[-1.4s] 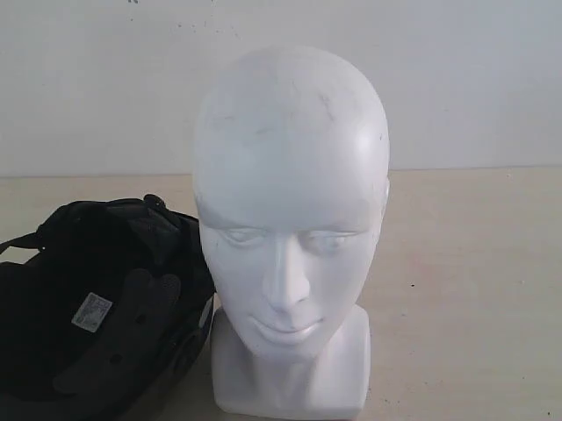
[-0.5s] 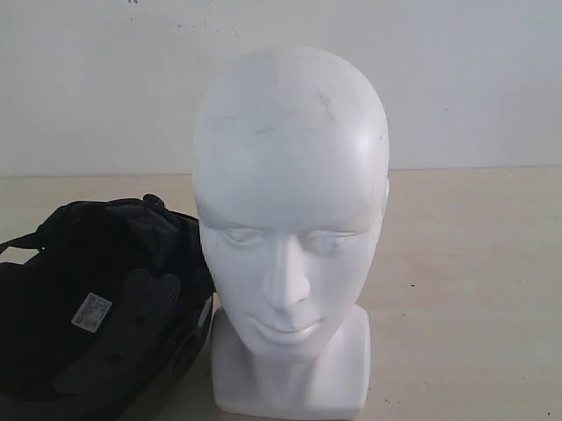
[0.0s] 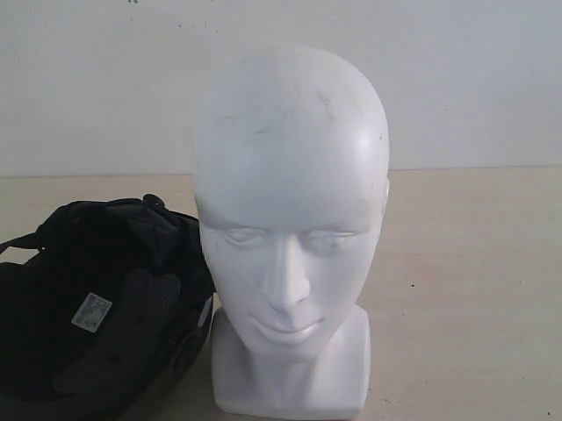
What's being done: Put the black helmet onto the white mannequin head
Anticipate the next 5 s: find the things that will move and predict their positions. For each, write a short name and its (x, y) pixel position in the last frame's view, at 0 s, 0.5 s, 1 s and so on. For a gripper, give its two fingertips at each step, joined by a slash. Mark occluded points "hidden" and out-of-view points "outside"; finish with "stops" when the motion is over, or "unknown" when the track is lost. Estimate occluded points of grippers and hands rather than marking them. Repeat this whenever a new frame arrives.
left gripper: outside outside outside (77, 246)/(48, 268) (94, 265)/(57, 281) (110, 285)/(66, 294) (128, 318)/(80, 316) (165, 323)/(122, 313) (188, 321)/(153, 311) (186, 317)/(163, 310) (180, 314)/(169, 309)

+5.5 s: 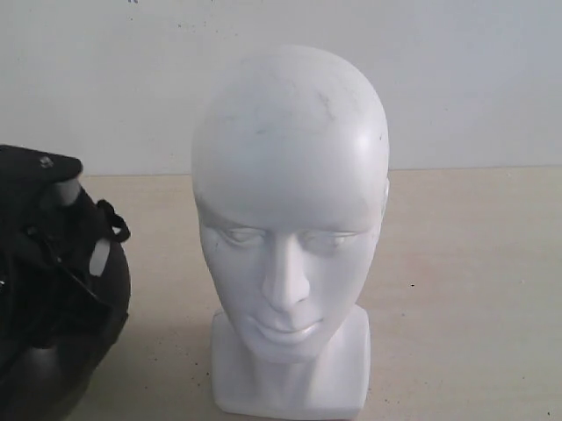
black helmet with tinted visor: (18, 300) (4, 189) hidden hidden hidden hidden hidden hidden hidden hidden (0, 54)
left gripper: (88, 285)/(77, 281) (22, 149)/(11, 145) outside outside outside outside outside outside outside outside outside

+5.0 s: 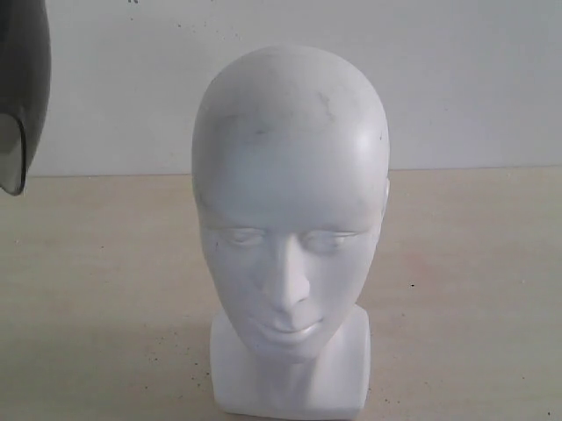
black helmet with tinted visor: (0, 57) (0, 9) (101, 4) (146, 0) (233, 0) (325, 0) (413, 0) (448, 26) (421, 18) (395, 31) (382, 61)

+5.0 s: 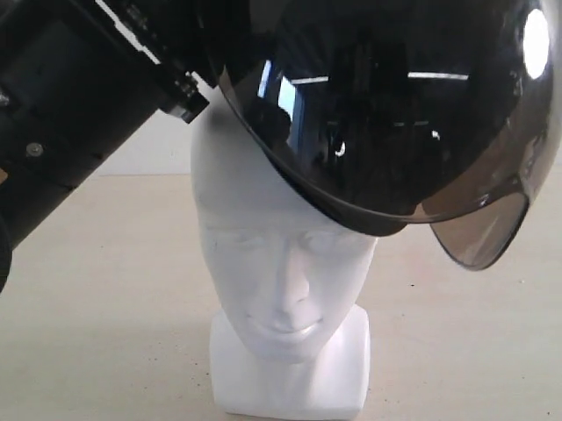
black helmet with tinted visor: (382, 61) (369, 70) (332, 89) (321, 95) (314, 88) (288, 92) stops
left gripper: (227, 0)/(215, 0) (220, 0)/(206, 0) (180, 0)/(169, 0) (165, 11)/(154, 0) (149, 31)/(136, 9) (94, 51)/(81, 31) (89, 65)/(76, 46) outside (38, 178)/(11, 125) (100, 203)/(66, 137) (145, 223)/(110, 165)

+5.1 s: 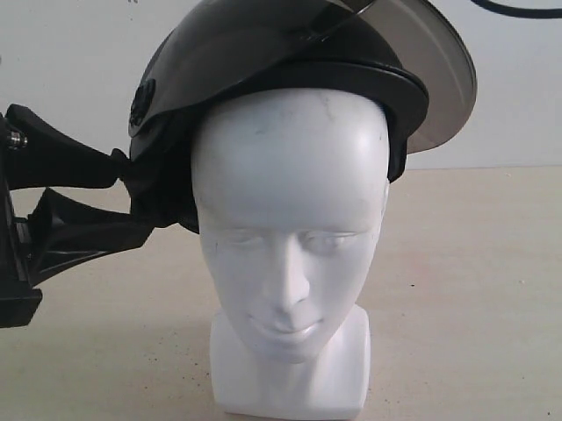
black helmet with tinted visor: (288, 92) (288, 92) (289, 92) (290, 91) (290, 91) (290, 93) (292, 102) stops
left gripper: (153, 226)/(118, 171) (161, 219)/(135, 172) (165, 216)/(145, 180) (172, 223)/(153, 182) (171, 200)/(156, 179) (170, 206)/(160, 188) (191, 243)/(184, 225) (198, 250)/(192, 232) (206, 326)/(203, 309) (202, 350)/(199, 334) (128, 251)/(114, 223)

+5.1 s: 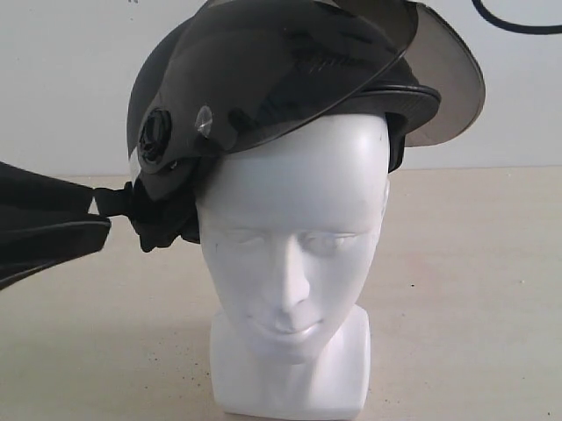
black helmet with tinted visor: (292, 106) (292, 106) (292, 106) (292, 106) (292, 107) (293, 108) (299, 117) (304, 127) stops
left gripper: (110, 226)/(93, 195) (159, 281)/(123, 215) (173, 280)/(139, 210) (190, 272)/(159, 212) (195, 263)/(177, 224) (201, 254)/(195, 237) (229, 284)/(220, 270) (220, 304)/(211, 289) (187, 314)/(190, 300) outside (143, 332)/(138, 318)
right gripper: outside outside outside outside outside outside outside (318, 2)/(328, 3) (268, 11)/(288, 18) (334, 9)/(346, 16) (336, 11)/(349, 17)

